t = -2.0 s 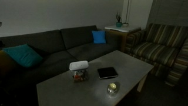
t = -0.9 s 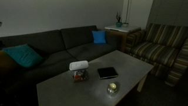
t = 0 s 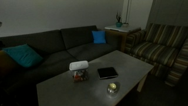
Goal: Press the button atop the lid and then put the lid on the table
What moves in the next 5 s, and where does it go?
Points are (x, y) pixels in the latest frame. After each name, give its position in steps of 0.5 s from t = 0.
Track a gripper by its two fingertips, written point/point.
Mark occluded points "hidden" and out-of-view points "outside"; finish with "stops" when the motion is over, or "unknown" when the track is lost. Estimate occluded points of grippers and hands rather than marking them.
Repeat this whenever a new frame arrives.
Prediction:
gripper: outside outside (32, 16)/(15, 11) (37, 17)/(20, 12) (47, 29)/(32, 23) (61, 32)/(47, 29) (62, 32)/(49, 29) (72, 36)/(60, 34) (77, 46)/(66, 44) (77, 46)/(66, 44) (79, 49)/(69, 47)

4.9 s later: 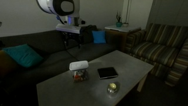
gripper: (79, 48)/(68, 46) (82, 53)/(73, 52) (82, 56)/(79, 56) (81, 61)/(81, 61) (78, 63)/(78, 63) (78, 63)/(78, 63) (79, 63)/(79, 63) (81, 62)/(81, 62) (83, 62)/(82, 62) (81, 63)/(81, 63) (79, 64)/(79, 64)

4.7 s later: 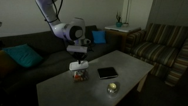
gripper: (80, 63)/(80, 63) (79, 64)/(79, 64) (79, 65)/(79, 65) (79, 66)/(79, 66) (79, 66)/(79, 66) (79, 65)/(79, 65) (78, 63)/(78, 63) (77, 57)/(77, 57) (78, 60)/(75, 60) (82, 59)/(74, 59) (84, 59)/(74, 61)

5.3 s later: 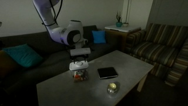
white lid with button: (79, 66) (79, 66) (80, 65) (80, 65) (81, 60) (84, 57) (94, 61) (101, 67) (100, 76) (97, 86) (99, 86)
gripper: (85, 62)/(75, 63) (85, 64)/(76, 65) (83, 63)/(78, 64) (83, 63)/(78, 64) (83, 58)/(78, 59) (87, 54)/(81, 55) (97, 58)/(91, 59) (106, 63)/(99, 64) (104, 74)/(97, 73) (101, 85)/(95, 83) (102, 85)/(96, 82)

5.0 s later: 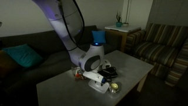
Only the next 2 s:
gripper: (102, 85)/(96, 82) (101, 85)/(96, 82) (100, 84)/(95, 81) (102, 80)/(94, 75) (102, 65)/(94, 62)

